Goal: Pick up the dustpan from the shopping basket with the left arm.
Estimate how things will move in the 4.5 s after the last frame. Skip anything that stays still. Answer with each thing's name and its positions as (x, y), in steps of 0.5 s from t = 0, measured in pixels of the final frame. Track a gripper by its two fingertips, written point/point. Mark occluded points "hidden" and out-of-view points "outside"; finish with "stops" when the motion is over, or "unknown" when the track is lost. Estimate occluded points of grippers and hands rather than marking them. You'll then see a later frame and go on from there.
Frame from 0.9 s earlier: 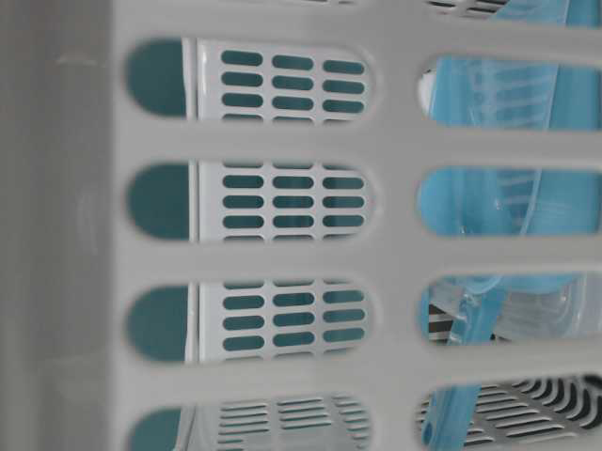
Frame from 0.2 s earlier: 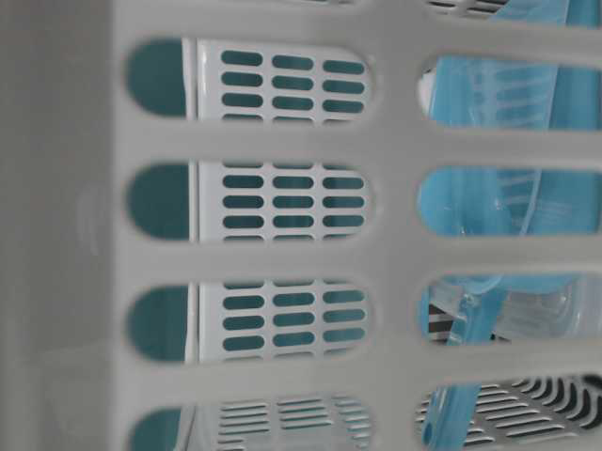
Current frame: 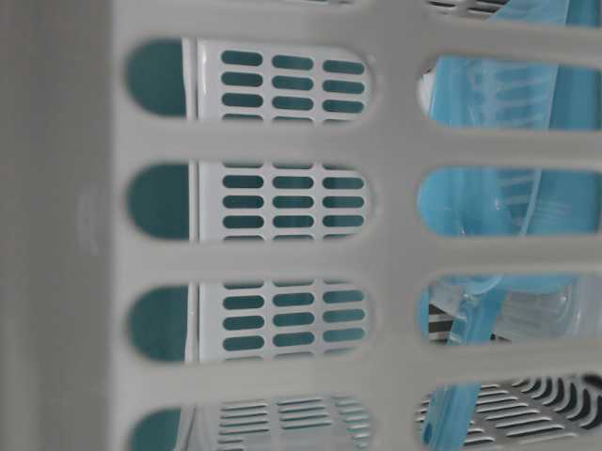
blue plastic dustpan: (510, 183) (510, 183) (510, 183) (494, 175) (217, 174) (84, 174) (62, 174) stops
black robot gripper: outside (356, 327)/(356, 393) (463, 350)/(498, 390) (460, 348)/(480, 377) (251, 340)/(259, 359) (115, 335)/(121, 351) (89, 334)/(94, 350) stops

